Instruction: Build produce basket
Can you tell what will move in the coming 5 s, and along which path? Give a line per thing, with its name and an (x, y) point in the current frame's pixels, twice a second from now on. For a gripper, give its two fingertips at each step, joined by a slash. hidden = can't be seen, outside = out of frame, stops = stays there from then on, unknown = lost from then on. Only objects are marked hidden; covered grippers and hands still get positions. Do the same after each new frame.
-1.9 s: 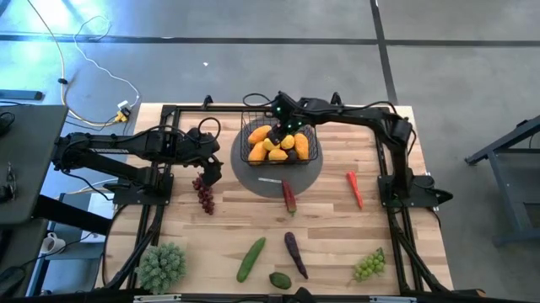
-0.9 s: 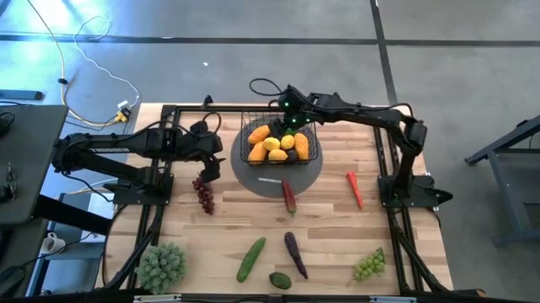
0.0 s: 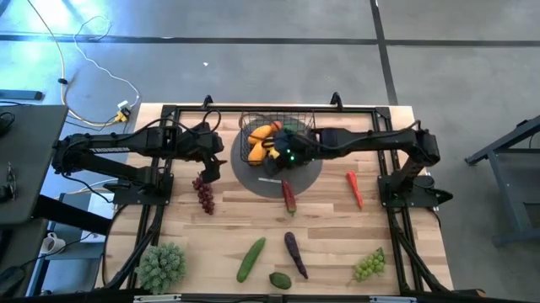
robot's left gripper: (224, 147)/(227, 160) (223, 161)/(226, 173) (217, 180)/(219, 193) (215, 189)/(216, 202) (215, 187)/(217, 200) (215, 187)/(217, 199) (215, 187)/(217, 199) (215, 187)/(217, 199) (215, 186)/(217, 199) (215, 180)/(217, 193) (216, 168)/(220, 181)
robot's right gripper: (264, 166)/(274, 162) (264, 193)/(274, 187) (272, 228)/(280, 219) (278, 259)/(284, 246) (276, 287)/(279, 272) (276, 288)/(279, 273) (279, 285)/(283, 271) (279, 288)/(283, 275) (279, 283)/(282, 273) (275, 279)/(277, 271) (268, 249)/(271, 242)

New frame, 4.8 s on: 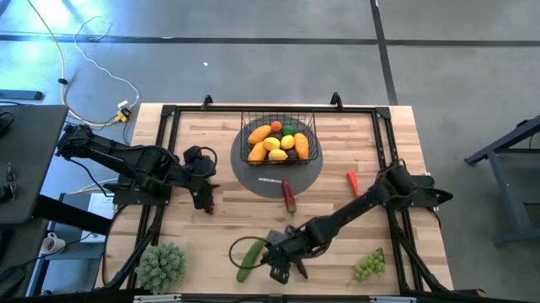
robot's left gripper: (216, 172)/(219, 186) (216, 168)/(220, 181) (216, 149)/(222, 162) (214, 132)/(221, 145) (214, 121)/(223, 133) (211, 115)/(221, 125) (207, 112)/(219, 119) (209, 120)/(221, 122) (209, 146)/(222, 146) (203, 167)/(217, 169) (195, 181)/(209, 178)
robot's right gripper: (272, 264)/(274, 256) (266, 212)/(270, 205) (282, 150)/(288, 144) (293, 130)/(299, 125) (294, 135)/(299, 130) (298, 129)/(307, 120) (295, 120)/(304, 110) (295, 115)/(303, 104) (299, 119)/(307, 108) (297, 129)/(305, 117) (298, 131)/(304, 119)

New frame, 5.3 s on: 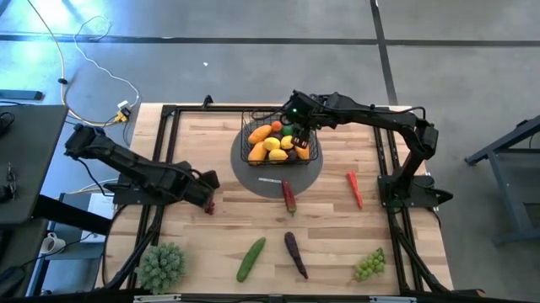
red grape bunch: (204, 193) (204, 193) (204, 193) (204, 194) (206, 196) (210, 185) (221, 155) (232, 126) (243, 112) (250, 117) (252, 118)
robot's left gripper: (193, 191)/(207, 186) (193, 195)/(207, 190) (195, 195)/(209, 191) (198, 193)/(208, 192) (208, 191)/(208, 191) (212, 186)/(213, 186) (230, 160)/(230, 160) (242, 126)/(243, 126) (255, 112)/(255, 112) (259, 119)/(260, 119) (260, 117)/(261, 117)
robot's right gripper: (296, 130)/(302, 117) (294, 129)/(299, 116) (293, 129)/(298, 115) (296, 130)/(302, 117) (301, 127)/(310, 116) (304, 135)/(314, 124) (304, 134)/(314, 124) (305, 119)/(316, 109) (311, 108)/(323, 99) stops

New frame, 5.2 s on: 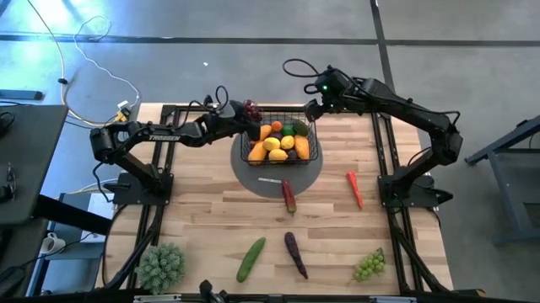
red grape bunch: (252, 117) (255, 120) (257, 123) (262, 128) stops
robot's left gripper: (260, 117)/(261, 118) (259, 119)/(264, 124) (256, 123)/(262, 129) (253, 127)/(258, 133) (255, 132)/(260, 138) (257, 144)/(261, 151) (258, 151)/(263, 158) (254, 147)/(260, 153) (244, 157)/(251, 163) stops
robot's right gripper: (311, 106)/(324, 100) (309, 118)/(321, 112) (305, 125)/(319, 120) (305, 133)/(318, 128) (310, 164)/(324, 158) (324, 200)/(336, 190) (346, 228)/(352, 212) (368, 253)/(368, 234) (375, 276)/(371, 258) (373, 280)/(367, 264) (370, 273)/(364, 259)

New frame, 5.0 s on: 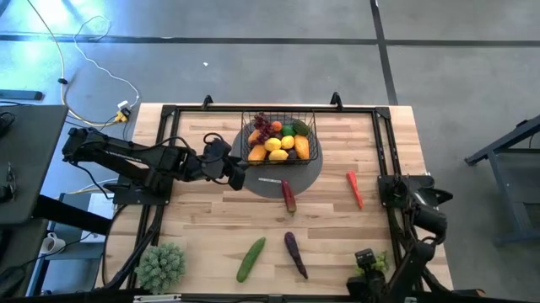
green grape bunch: (370, 266) hidden hidden hidden hidden (277, 166) (269, 156) (261, 145) (254, 136) stops
robot's left gripper: (242, 159)/(249, 165) (242, 157)/(248, 163) (240, 149)/(246, 157) (238, 143)/(244, 153) (231, 129)/(237, 138) (224, 118)/(231, 126) (222, 114)/(229, 121) (221, 114)/(229, 121) (227, 122)/(234, 129) (226, 130)/(232, 139) (228, 149)/(234, 158)
robot's right gripper: (370, 273)/(364, 259) (365, 269)/(365, 267) (351, 262)/(351, 261) (316, 234)/(316, 233) (280, 204)/(281, 202) (259, 159)/(260, 158) (256, 126)/(257, 125) (251, 137)/(252, 136) (247, 138)/(254, 135) (254, 130)/(261, 128) (262, 129)/(270, 126)

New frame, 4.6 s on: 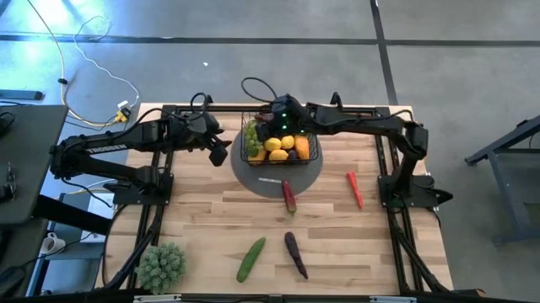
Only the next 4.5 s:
robot's left gripper: (224, 132)/(232, 141) (229, 154)/(235, 163) (233, 181)/(239, 190) (235, 211)/(243, 220) (238, 238)/(246, 245) (238, 251)/(247, 258) (240, 249)/(249, 257) (245, 251)/(254, 259) stops
robot's right gripper: (256, 129)/(263, 126) (265, 131)/(273, 128) (276, 153)/(285, 149) (283, 158)/(291, 153) (287, 158)/(295, 151) (288, 164)/(295, 158) stops

